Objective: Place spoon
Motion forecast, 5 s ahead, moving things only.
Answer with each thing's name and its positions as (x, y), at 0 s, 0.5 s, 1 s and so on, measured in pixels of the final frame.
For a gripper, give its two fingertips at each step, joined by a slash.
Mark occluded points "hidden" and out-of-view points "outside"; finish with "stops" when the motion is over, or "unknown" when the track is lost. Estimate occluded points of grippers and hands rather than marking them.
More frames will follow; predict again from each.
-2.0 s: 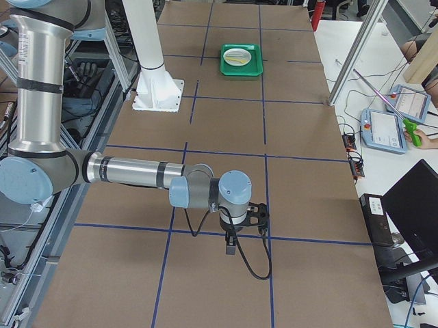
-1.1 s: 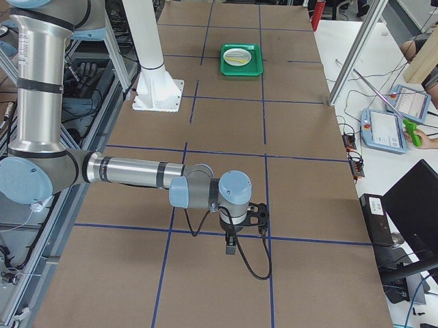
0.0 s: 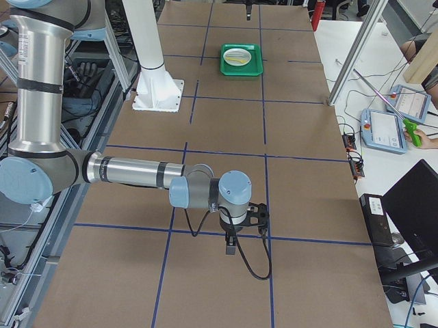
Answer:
right gripper: (248, 20)/(248, 18) (245, 37)/(245, 35) (243, 51)/(243, 48) (242, 56)/(242, 53) (241, 61)/(241, 58) (239, 62)/(239, 59) stops

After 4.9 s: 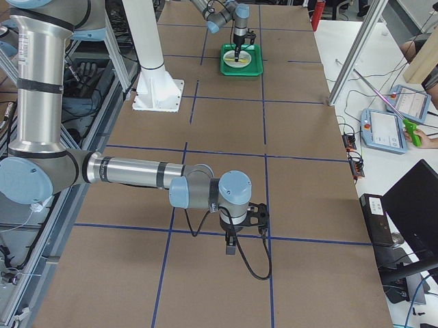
yellow spoon: (236, 59) (237, 59) (237, 58) (237, 59) (237, 64) (237, 68) stops
right gripper: (236, 61)/(236, 60) (237, 60)/(237, 59) (238, 59)/(238, 57) (239, 60)/(239, 59) (238, 65)/(238, 63) (238, 69)/(238, 68) (238, 70)/(238, 68) (239, 70)/(239, 68) (242, 68)/(242, 66) (252, 49)/(252, 46) (260, 31)/(260, 29)

